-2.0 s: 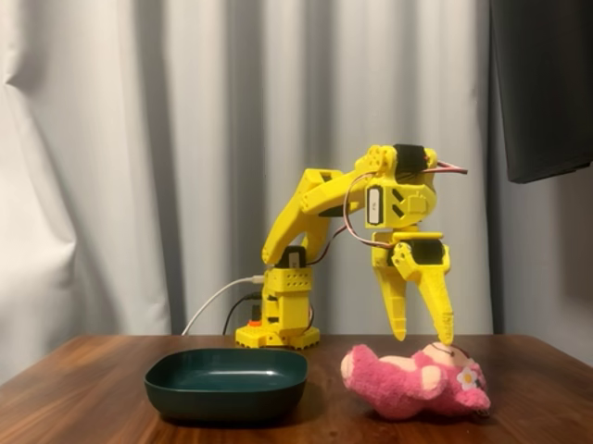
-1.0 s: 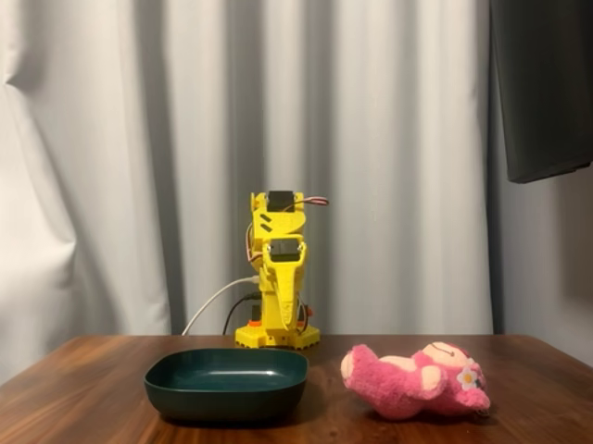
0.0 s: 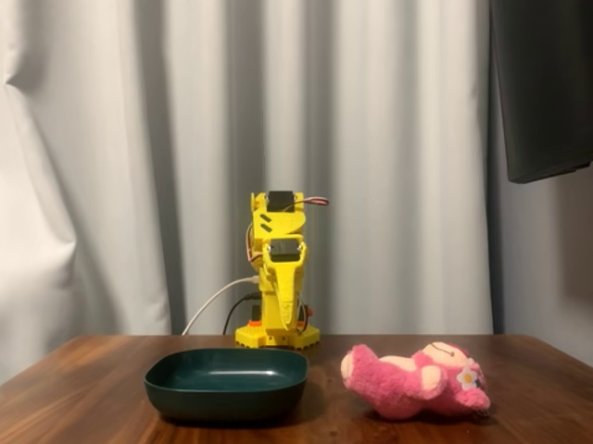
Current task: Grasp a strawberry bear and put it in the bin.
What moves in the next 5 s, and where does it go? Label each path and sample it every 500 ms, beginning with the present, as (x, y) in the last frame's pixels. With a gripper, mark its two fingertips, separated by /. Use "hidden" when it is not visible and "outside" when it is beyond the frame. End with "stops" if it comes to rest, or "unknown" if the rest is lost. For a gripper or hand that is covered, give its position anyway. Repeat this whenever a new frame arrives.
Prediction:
pink plush bear: (416, 382) (416, 382) (416, 382) (416, 382) (416, 382) (416, 382) (416, 382) (416, 383) (412, 383) (399, 350) (368, 304)
yellow robot gripper: (288, 327)/(289, 329) (288, 327)/(289, 329) (289, 312)/(290, 312) (306, 255)/(309, 244) (361, 274)/(375, 261) (378, 325)/(400, 320) (380, 350)/(405, 356) (399, 358)/(434, 371) (401, 375)/(435, 393) (391, 346)/(413, 357) (363, 300)/(372, 302)

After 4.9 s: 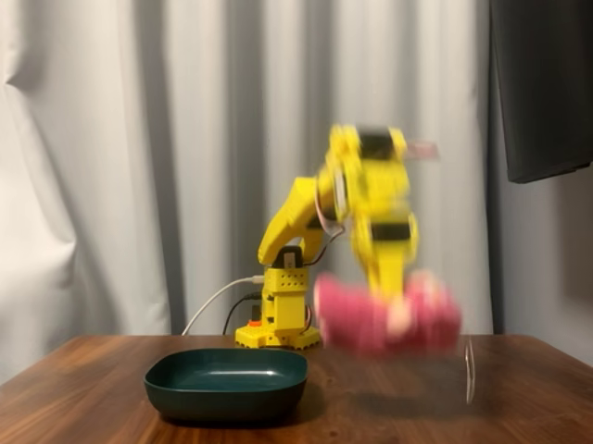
pink plush bear: (387, 317) (292, 250) (256, 244) (225, 255) (185, 326) (195, 359) (204, 366) stops
yellow robot gripper: (381, 313)/(393, 315) (290, 250)/(291, 246) (257, 244)/(254, 244) (226, 256)/(221, 255) (217, 269)/(197, 255) (247, 213)/(238, 206) (273, 246)/(272, 246) (279, 296)/(279, 298) (276, 310)/(276, 312) (274, 324)/(274, 326) (273, 329)/(273, 332)

